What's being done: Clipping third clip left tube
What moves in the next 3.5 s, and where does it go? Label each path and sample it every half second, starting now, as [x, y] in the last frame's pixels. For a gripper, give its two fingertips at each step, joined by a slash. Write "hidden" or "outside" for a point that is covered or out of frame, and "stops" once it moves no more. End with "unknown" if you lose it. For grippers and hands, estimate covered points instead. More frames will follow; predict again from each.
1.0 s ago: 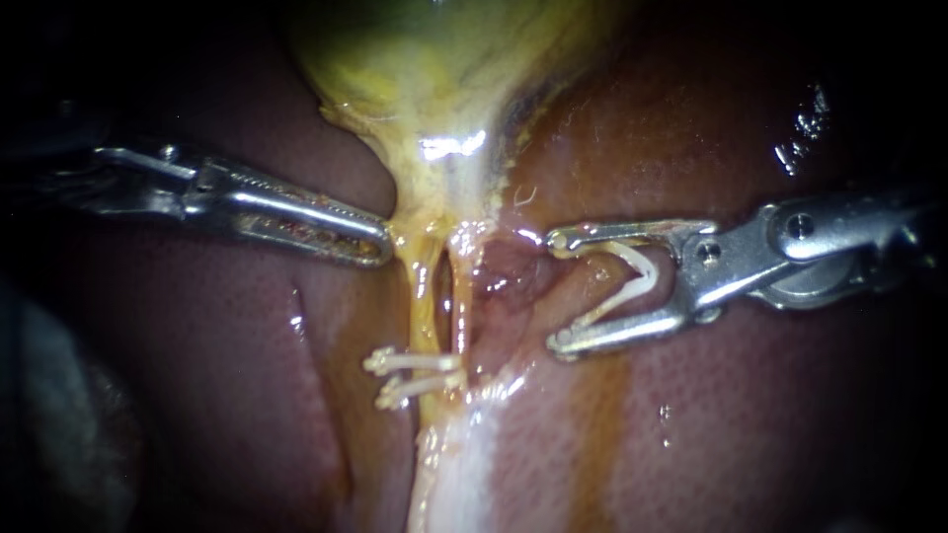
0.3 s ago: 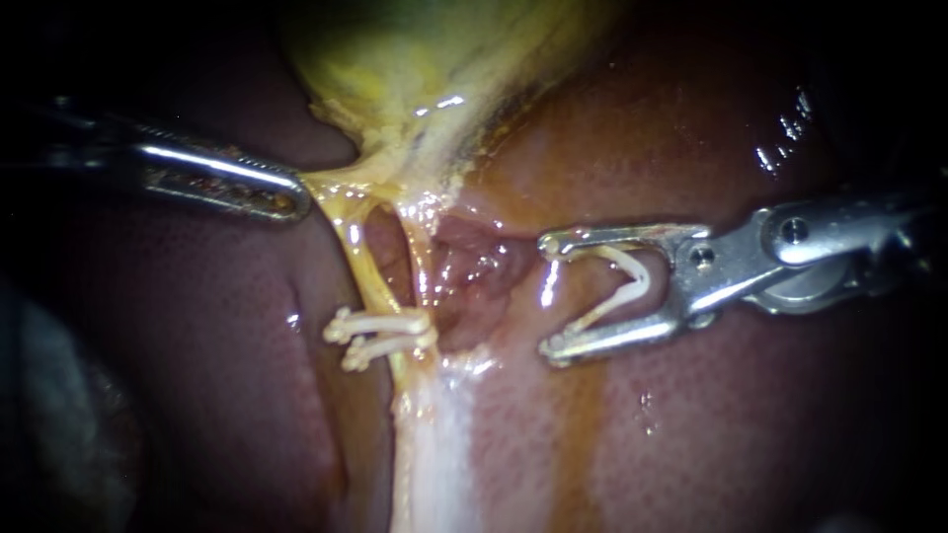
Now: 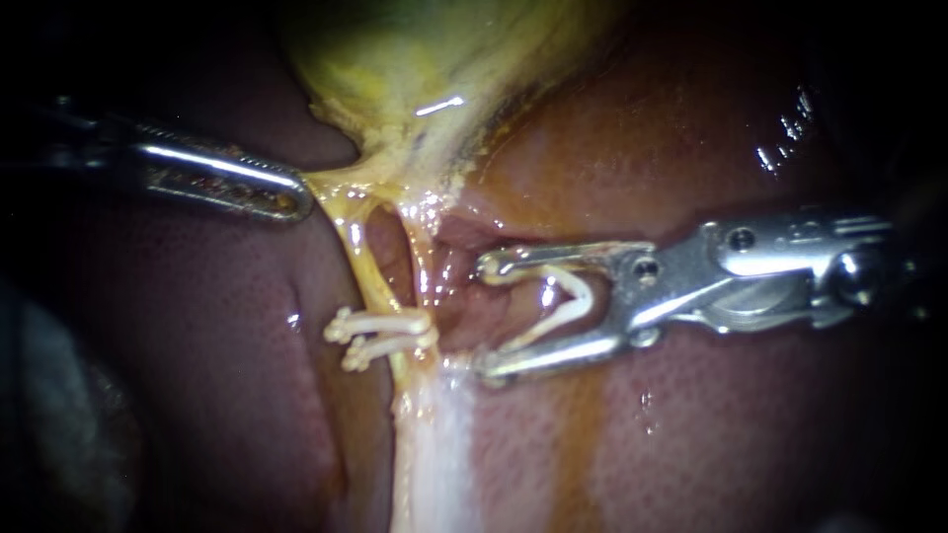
white surgical clip: [539, 308] [470, 289] [424, 279] [373, 266] [354, 268] [329, 272] [332, 270] [333, 261]
right gripper: [480, 266]/[478, 369] [422, 254]/[397, 339] [383, 246]/[352, 320] [329, 241]/[307, 301] [307, 243]/[286, 306] [279, 247]/[256, 312] [278, 253]/[261, 299] [271, 256]/[268, 269]

